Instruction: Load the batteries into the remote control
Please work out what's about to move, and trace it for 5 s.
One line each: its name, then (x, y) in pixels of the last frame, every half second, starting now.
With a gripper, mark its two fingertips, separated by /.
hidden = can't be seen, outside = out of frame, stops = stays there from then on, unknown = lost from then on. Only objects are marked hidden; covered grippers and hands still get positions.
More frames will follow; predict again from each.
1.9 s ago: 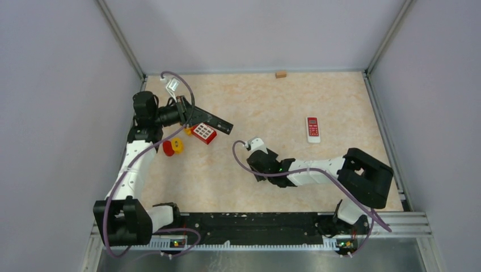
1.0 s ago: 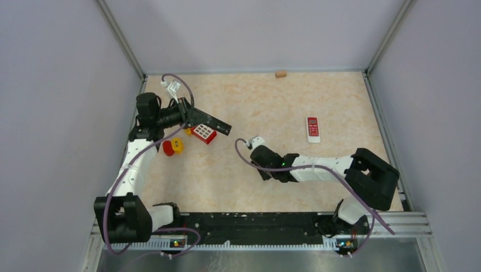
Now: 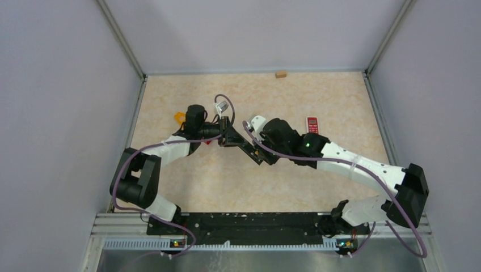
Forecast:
black remote control: (243, 145) (243, 146) (245, 146) (253, 144) (246, 125) (241, 113) (238, 104) (236, 102) (234, 101) stops
orange battery: (257, 153) hidden hidden (267, 153) (259, 130) (255, 118) (252, 109) (250, 106) (249, 105) (247, 104) (245, 104)
robot's left gripper: (247, 143)/(248, 142) (248, 143)/(248, 142) (249, 143)/(250, 142) (250, 139)/(251, 138) (246, 119)/(246, 117) (243, 111)/(242, 109) (239, 101)/(238, 98) (236, 98)/(235, 96) stops
robot's right gripper: (260, 155)/(261, 154) (260, 157)/(262, 155) (259, 156)/(262, 152) (252, 146)/(270, 135) (258, 109)/(278, 111) (256, 112)/(271, 116) (258, 105)/(265, 108) (255, 105)/(262, 109) (255, 104)/(259, 107) (253, 104)/(256, 105) (251, 104)/(253, 105)

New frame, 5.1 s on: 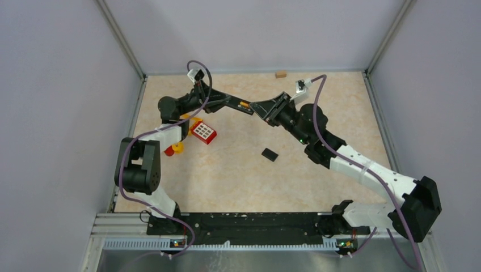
black remote control: (231, 101) (233, 108) (232, 116) (220, 123) (213, 128) (213, 131) (213, 131) (213, 131) (211, 131) (208, 130) (205, 129)
orange battery: (244, 104) (246, 112) (245, 122) (233, 130) (227, 136) (226, 139) (226, 139) (226, 139) (224, 139) (221, 138) (219, 137)
black battery cover: (270, 155) (270, 155) (270, 155) (270, 155) (270, 155) (270, 155) hidden hidden hidden hidden (257, 159)
robot's left gripper: (233, 98)/(231, 96) (232, 102)/(231, 100) (233, 112)/(233, 111) (220, 120)/(221, 119) (215, 129)/(217, 128) (215, 130)/(217, 129) (215, 130)/(217, 128) (215, 130)/(217, 129) (213, 130)/(214, 129) (210, 130)/(212, 128) (206, 128)/(208, 127)
robot's right gripper: (250, 104)/(252, 105) (248, 108)/(251, 110) (244, 110)/(257, 113) (257, 114)/(273, 114) (265, 153)/(277, 147) (266, 161)/(276, 151) (267, 159)/(276, 150) (268, 152)/(270, 151) (262, 162)/(265, 159) (261, 163)/(264, 160) (258, 160)/(258, 159)

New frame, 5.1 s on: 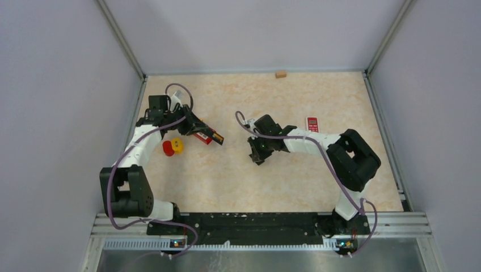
black battery cover: (257, 159) (232, 173) (232, 173) (232, 173) hidden hidden hidden hidden hidden (232, 159) (229, 162)
robot's left gripper: (206, 128)/(207, 127) (203, 128)/(205, 127) (201, 128)/(203, 127) (197, 127)/(199, 126) stops
robot's right gripper: (253, 160)/(253, 160) (236, 164)/(236, 164) (235, 166)/(238, 164) (239, 177)/(241, 167) (239, 178)/(239, 169) (240, 181)/(239, 172) (235, 176)/(235, 173) (234, 176)/(233, 172) (232, 174)/(232, 174) (227, 162)/(228, 162) (226, 161)/(226, 161)

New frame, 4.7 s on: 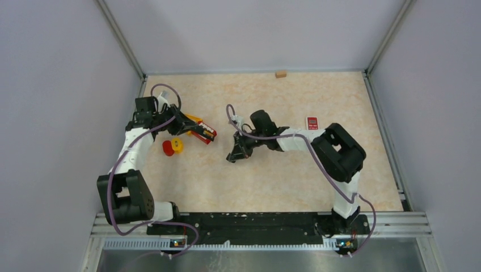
black remote control: (195, 127) (195, 127) (195, 127) (194, 126) (187, 125) (183, 125) (185, 126) (186, 127) stops
orange battery: (209, 135) (209, 135) (209, 135) (207, 134) (200, 131) (197, 131) (199, 132) (200, 133) stops
black battery cover: (232, 159) (229, 162) (227, 165) (225, 168) (224, 168) (225, 171) (227, 175) stops
robot's left gripper: (195, 126)/(197, 124) (195, 126)/(197, 124) (195, 126)/(197, 124) (195, 126)/(196, 124) (186, 124)/(188, 123) (184, 125)/(186, 123) (185, 125)/(187, 124) stops
robot's right gripper: (229, 160)/(229, 160) (227, 160)/(227, 160) (230, 157)/(230, 157) (238, 152)/(240, 153) (223, 154)/(225, 153) (222, 158)/(223, 158) (231, 169)/(232, 168) (232, 172)/(236, 167) (227, 183)/(233, 168) (229, 185)/(232, 173) (230, 178)/(233, 171)

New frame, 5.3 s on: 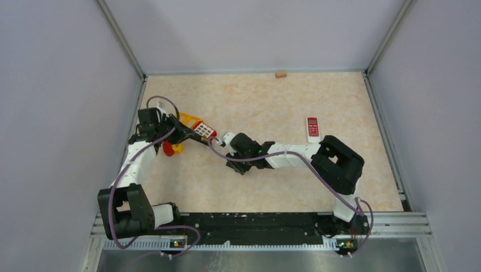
black remote control: (190, 134) (204, 137) (208, 137) (213, 138) (218, 139) (222, 140) (226, 142) stops
orange battery: (205, 139) (218, 143) (222, 144) (226, 145) (230, 146) hidden hidden hidden hidden hidden hidden
robot's left gripper: (193, 134)/(195, 132) (206, 136)/(208, 135) (206, 136)/(208, 135) (213, 136)/(215, 135) (222, 139)/(224, 138) (227, 140)/(229, 139) stops
robot's right gripper: (237, 168)/(241, 163) (245, 164)/(254, 157) (244, 165)/(251, 158) (249, 164)/(254, 159) (244, 156)/(248, 150) (242, 158)/(246, 151) stops

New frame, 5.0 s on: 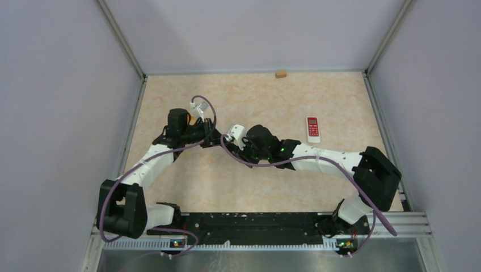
black remote control: (227, 143) (227, 143) (227, 143) (229, 144) (235, 146) (238, 148) (237, 148) (238, 147) (237, 140) (235, 131) (233, 121)
black battery cover: hidden hidden hidden hidden hidden hidden hidden (250, 156) (249, 150) (248, 140) (246, 129)
robot's left gripper: (228, 142)/(230, 141) (229, 142)/(231, 142) (230, 142)/(231, 142) (231, 143)/(232, 143) (236, 142)/(237, 142) (239, 142)/(240, 141) (240, 143)/(241, 141) (237, 141)/(238, 139) (233, 134)/(234, 132) (232, 124)/(233, 122) (231, 116)/(231, 114)
robot's right gripper: (240, 159)/(244, 152) (240, 159)/(244, 153) (240, 159)/(244, 153) (240, 159)/(244, 153) (246, 160)/(250, 154) (248, 161)/(253, 153) (248, 160)/(256, 149) (243, 161)/(254, 147) (247, 143)/(263, 142) (242, 130)/(252, 135) (248, 123)/(249, 124)

